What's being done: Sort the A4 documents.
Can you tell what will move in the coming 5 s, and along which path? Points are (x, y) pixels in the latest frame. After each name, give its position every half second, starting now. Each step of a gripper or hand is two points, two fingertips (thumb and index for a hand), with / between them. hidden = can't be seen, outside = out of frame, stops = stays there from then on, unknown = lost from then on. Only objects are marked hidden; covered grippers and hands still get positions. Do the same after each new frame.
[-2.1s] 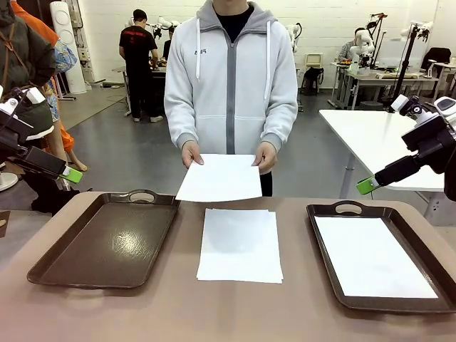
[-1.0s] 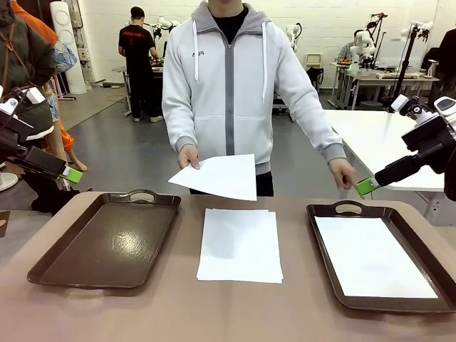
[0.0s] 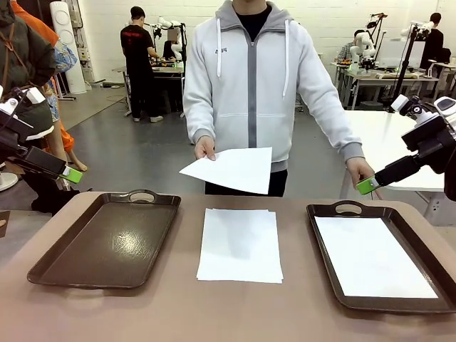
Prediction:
white A4 sheet: (232, 170) (231, 168) (226, 170) (228, 169) (230, 170) (232, 173) (233, 174) (232, 175) (232, 175) (233, 179) (235, 188)
hand on the left: (214, 159)/(207, 164) (212, 159)/(204, 163) (208, 160)/(200, 165) (209, 160)/(201, 165) (210, 161)/(203, 166) (212, 162)/(204, 167) (212, 163)/(204, 168) (212, 163)/(204, 168) (212, 163)/(204, 168) (211, 164)/(204, 170) (209, 166)/(206, 176)
hand on the right: (357, 187)/(380, 200) (356, 188)/(379, 201) (352, 190)/(375, 203) (352, 190)/(375, 203) (352, 191)/(375, 203) (354, 192)/(377, 205) (355, 193)/(377, 206) (354, 193)/(378, 206) (353, 193)/(376, 205) stops
robot's right gripper: (370, 186)/(360, 190) (362, 192)/(351, 192) (312, 179)/(307, 162) (291, 174)/(292, 149) (273, 183)/(271, 156) (261, 183)/(259, 156) (255, 184)/(254, 159) (253, 178)/(252, 164) (253, 172)/(253, 170) stops

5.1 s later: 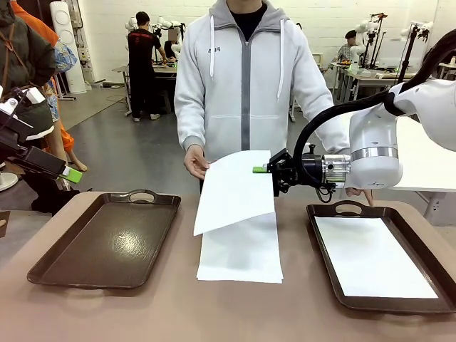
white A4 sheet: (235, 190) (244, 197) (243, 198) (247, 199) (265, 205) (314, 205) (341, 214) (354, 230) (367, 245) (372, 250) (371, 248)
hand on the left: (209, 167)/(206, 177) (203, 184)/(199, 190) (195, 190)/(191, 193) stops
robot's right gripper: (254, 171)/(254, 170) (254, 171)/(254, 170) (254, 171)/(254, 170) (254, 171)/(254, 171) (276, 181)/(276, 180) (328, 179)/(328, 179) (354, 185)/(354, 185) (373, 220)/(373, 220) (381, 231)/(381, 231) (390, 240)/(390, 240) (390, 234)/(390, 234)

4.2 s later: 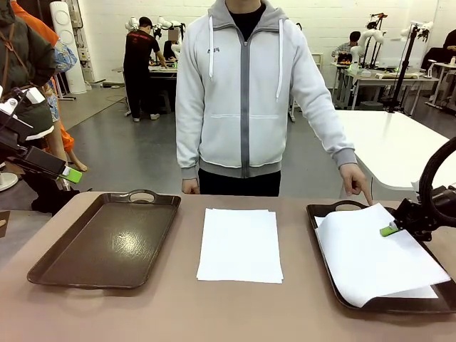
hand on the right: (349, 194)/(371, 204) (349, 193)/(371, 204) (349, 193)/(371, 204) (348, 192)/(370, 204) (348, 192)/(370, 204) (325, 190)/(340, 199) (286, 187)/(291, 192) (279, 188)/(283, 193) stops
robot's right gripper: (383, 235)/(383, 235) (393, 240)/(393, 240) (386, 229)/(386, 229) (381, 230)/(381, 230) (386, 231)/(385, 230) (391, 235)/(381, 225) (411, 237)/(390, 219) (417, 232)/(393, 213) stops

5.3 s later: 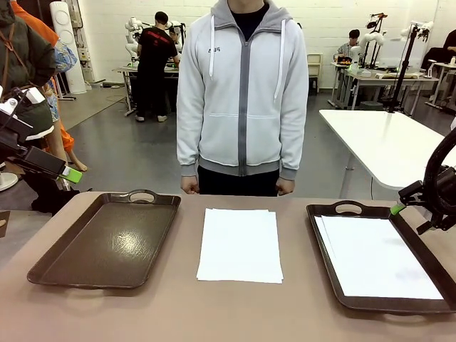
white A4 sheet: (239, 244) (239, 244) (239, 244) (239, 244) (239, 244) (239, 244) (239, 244) (239, 245) (242, 237) (244, 199) (235, 179)
hand on the left: (198, 190)/(194, 193) (198, 190)/(194, 193) (198, 190)/(194, 193) (198, 190)/(194, 193) (198, 190)/(194, 192) (201, 188)/(196, 191) (205, 189)/(200, 194) (209, 199)/(205, 204) (213, 199)/(209, 202) (214, 169)/(211, 178) (210, 169)/(208, 177)
hand on the right: (276, 190)/(279, 194) (276, 189)/(279, 194) (276, 189)/(279, 194) (275, 189)/(279, 194) (275, 189)/(279, 194) (274, 186)/(278, 193) (277, 190)/(281, 199) (279, 203)/(284, 214) (271, 204)/(276, 212) (264, 186)/(272, 191) (257, 175)/(266, 178)
robot's right gripper: (417, 231)/(393, 213) (415, 222)/(392, 206) (359, 202)/(347, 201) (349, 185)/(343, 191) (345, 170)/(340, 172) stops

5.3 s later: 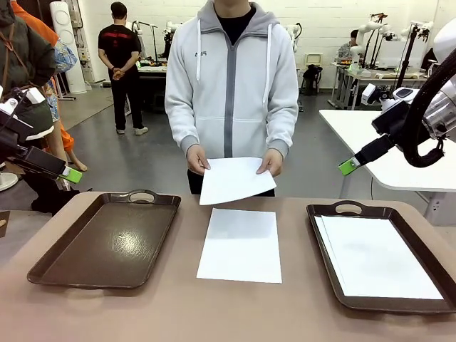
white A4 sheet: (234, 179) (238, 172) (240, 164) (243, 156) (243, 154) (245, 156) (250, 158) (250, 159) (249, 160) (244, 158) (241, 156)
hand on the left: (209, 168)/(207, 175) (212, 161)/(209, 167) (185, 162)/(179, 168) (159, 163)/(150, 169) (139, 183)/(120, 199) (134, 183)/(112, 201) (140, 179)/(117, 196) stops
hand on the right: (257, 172)/(266, 176) (259, 167)/(269, 171) (264, 164)/(272, 168) (268, 160)/(275, 166) (269, 160)/(276, 165) (271, 160)/(279, 166) (277, 160)/(286, 165) (278, 160)/(287, 165) (276, 161)/(286, 166) (273, 160)/(282, 165) (271, 157)/(280, 163)
robot's left gripper: (78, 178)/(60, 175) (78, 178)/(60, 175) (78, 178)/(60, 175) (78, 178)/(60, 175) (78, 178)/(60, 175) (78, 178)/(60, 175) (78, 178)/(60, 175) (83, 179)/(64, 179) (140, 189)/(121, 204) (186, 173)/(168, 193) (199, 146)/(186, 170)

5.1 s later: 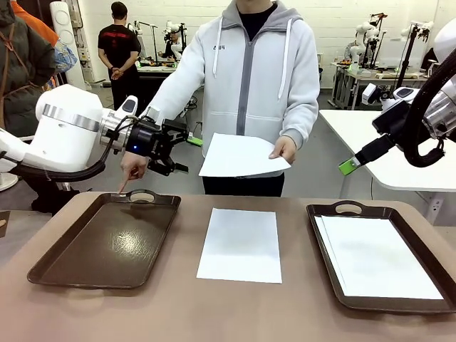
white A4 sheet: (241, 155) (243, 154) (244, 154) (243, 154) (243, 154) (244, 154) (244, 154) (245, 158) (243, 166) (233, 173) (229, 173)
hand on the right: (270, 157)/(280, 162) (271, 156)/(281, 161) (272, 156)/(282, 161) (271, 156)/(281, 161) (271, 156)/(281, 161) (272, 156)/(282, 161) (272, 156)/(282, 161) (274, 157)/(282, 162) (276, 160)/(281, 166) (272, 174)/(275, 179) (264, 189)/(269, 192)
robot's left gripper: (201, 143)/(189, 168) (214, 140)/(206, 167) (220, 140)/(214, 167) (223, 137)/(218, 162) (225, 136)/(220, 160) (227, 143)/(225, 156) (226, 146)/(225, 152) (224, 146)/(224, 147) stops

